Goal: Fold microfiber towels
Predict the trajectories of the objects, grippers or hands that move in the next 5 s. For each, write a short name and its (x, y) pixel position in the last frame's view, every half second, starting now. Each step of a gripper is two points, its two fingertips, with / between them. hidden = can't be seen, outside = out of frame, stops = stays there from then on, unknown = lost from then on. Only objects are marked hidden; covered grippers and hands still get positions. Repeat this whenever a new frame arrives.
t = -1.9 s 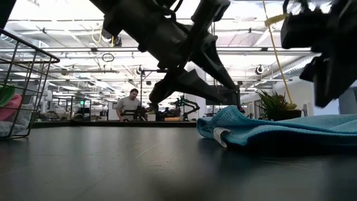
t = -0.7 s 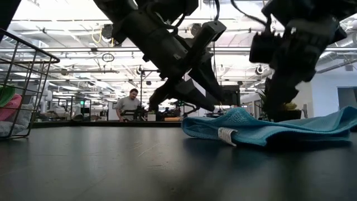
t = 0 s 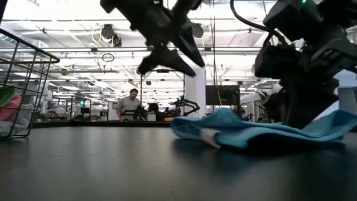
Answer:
blue microfiber towel: (262, 130) (211, 128) (219, 116) (220, 123) (221, 126) (217, 128) (203, 130) (206, 129) (212, 129) stops
robot's left gripper: (195, 76)/(203, 68) (170, 61)/(177, 54) (174, 79)/(181, 74) (177, 91)/(184, 86) (177, 87)/(183, 80) (185, 125)/(192, 120) (153, 136)/(160, 130) (162, 133)/(169, 128) (176, 127)/(185, 120) (158, 134)/(167, 128) (165, 84)/(170, 80)
robot's right gripper: (290, 141)/(289, 141) (232, 137)/(232, 137) (229, 96)/(229, 96) (239, 122)/(239, 123) (242, 114)/(241, 120) (246, 121)/(246, 124) (251, 127)/(250, 129) (233, 97)/(233, 102) (238, 128)/(238, 130) (235, 129)/(235, 130) (233, 75)/(232, 82)

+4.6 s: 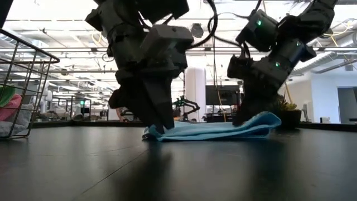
blue microfiber towel: (214, 129) (213, 129) (212, 129) (212, 129) (214, 129) (216, 130) (222, 130) (195, 127) (193, 126) (191, 125) (166, 92)
robot's left gripper: (159, 132)/(168, 126) (161, 94)/(166, 91) (169, 114)/(172, 111) (168, 124)/(176, 117) (168, 133)/(175, 128) (170, 140)/(175, 136) (176, 137)/(176, 137) (161, 122)/(161, 122) (161, 120)/(161, 120) (162, 116)/(162, 116) (163, 65)/(163, 64)
robot's right gripper: (235, 125)/(235, 127) (237, 68)/(236, 76) (249, 82)/(249, 89) (249, 79)/(249, 87) (248, 78)/(249, 86) (248, 78)/(249, 86) (249, 79)/(249, 86) (250, 80)/(250, 87) (255, 85)/(254, 91) (239, 65)/(238, 71) (247, 79)/(247, 79)

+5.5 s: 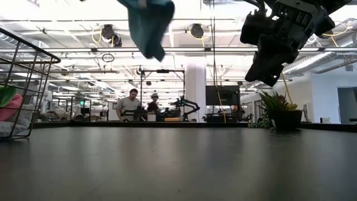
blue microfiber towel: (148, 16) (93, 8) (37, 22) (13, 24) (11, 41) (5, 43) (10, 42) (11, 43) (11, 47) (10, 49) (7, 49)
robot's right gripper: (247, 78)/(247, 79) (247, 78)/(247, 79) (228, 71)/(228, 71) (220, 62)/(220, 63) (224, 59)/(224, 59) (224, 59)/(224, 60) (224, 58)/(224, 59) (222, 55)/(222, 55) (211, 32)/(211, 32) (163, 16)/(163, 16) (168, 0)/(168, 0)

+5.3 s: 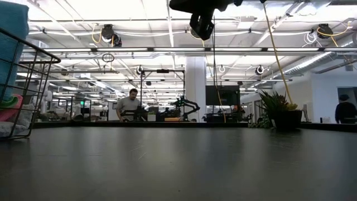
blue microfiber towel: (6, 50) (5, 49) (5, 49) (4, 48) (28, 49) (14, 51) (14, 51) (14, 51) (22, 51) (57, 51) (83, 62)
wire basket: (13, 87) (13, 87) (13, 87) (14, 86) (25, 78) (27, 84) (27, 84) (27, 84) (31, 83) (52, 80) (76, 82)
green microfiber towel: (6, 102) (6, 102) (6, 102) (6, 102) (9, 90) (14, 107) (14, 107) (14, 107) (18, 107) (40, 106) (63, 112)
pink microfiber towel: (9, 109) (9, 109) (9, 109) (9, 109) (21, 105) (28, 111) (28, 111) (28, 111) (28, 111) hidden (36, 109)
gray microfiber towel: (13, 123) (13, 123) (13, 123) (14, 123) (20, 117) (27, 125) (27, 125) (27, 125) (27, 125) hidden (36, 130)
robot's left gripper: outside outside outside outside (27, 79)/(28, 79) (28, 54)/(29, 52) (26, 56)/(18, 55) (34, 59)/(20, 56) (27, 81)/(5, 80) (69, 74)/(67, 73) (117, 64)/(117, 64)
robot's right gripper: (171, 6)/(171, 6) (157, 16)/(157, 16) (127, 10)/(127, 10) (168, 6)/(168, 6) (199, 19)/(199, 19) (204, 25)/(204, 25) stops

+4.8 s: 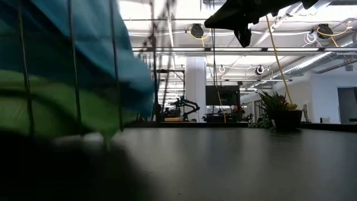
blue microfiber towel: (78, 50) (87, 76) (89, 86) (94, 86) (116, 84) (137, 82) (151, 81) (153, 81) (160, 84) (177, 87) (192, 89)
wire basket: (64, 78) (89, 85) (93, 85) (96, 85) (110, 84) (125, 83) (135, 83) (137, 84) (146, 87) (170, 90) (188, 92)
green microfiber towel: (53, 106) (73, 119) (76, 119) (84, 119) (123, 119) (163, 119) (187, 119) (189, 119) (193, 119) (209, 115) (225, 112)
pink microfiber towel: hidden (37, 111) (42, 116) (46, 115) (65, 113) (84, 110) (97, 109) (99, 108) (108, 108) (137, 108) (162, 108)
gray microfiber towel: hidden (37, 130) (42, 132) (47, 132) (72, 130) (97, 128) (113, 127) (116, 126) (126, 126) (153, 124) (176, 122)
robot's left gripper: (100, 69)/(100, 69) (122, 66)/(122, 65) (123, 57)/(127, 54) (102, 15)/(103, 11) (95, 17)/(95, 17) (95, 17)/(95, 17) (93, 21)/(93, 20) (48, 83)/(49, 83) (87, 87)/(87, 87) (112, 89)/(112, 88) (121, 93)/(122, 92)
robot's right gripper: (205, 25)/(205, 25) (206, 20)/(206, 20) (214, 8)/(214, 8) (172, 30)/(172, 30) (174, 54)/(174, 54) (197, 67)/(197, 67) (205, 36)/(205, 36) (253, 67)/(253, 67) (235, 78)/(235, 78) (242, 93)/(242, 93) (241, 72)/(241, 72)

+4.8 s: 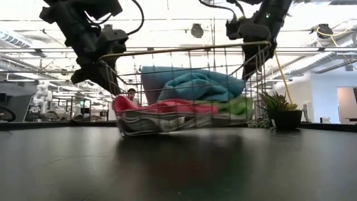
blue microfiber towel: (191, 86) (194, 94) (194, 94) (194, 94) (194, 94) (194, 94) (194, 96) (193, 95) (191, 95) (189, 95) (188, 94)
green microfiber towel: (224, 108) (226, 119) stops
robot's left gripper: (121, 93)/(121, 93) (123, 89)/(123, 88) (118, 60)/(118, 59) (148, 67)/(148, 67) (157, 72)/(154, 70) (157, 74)/(152, 73) (160, 84)/(156, 84) (153, 79)/(152, 79) (156, 69)/(154, 67) (165, 61)/(166, 59) (184, 84)/(186, 83)
robot's right gripper: (242, 81)/(242, 81) (249, 74)/(249, 74) (235, 41)/(235, 41) (232, 34)/(232, 34) (243, 42)/(243, 42) (243, 42)/(243, 42) (242, 39)/(242, 39) (240, 34)/(240, 34) stops

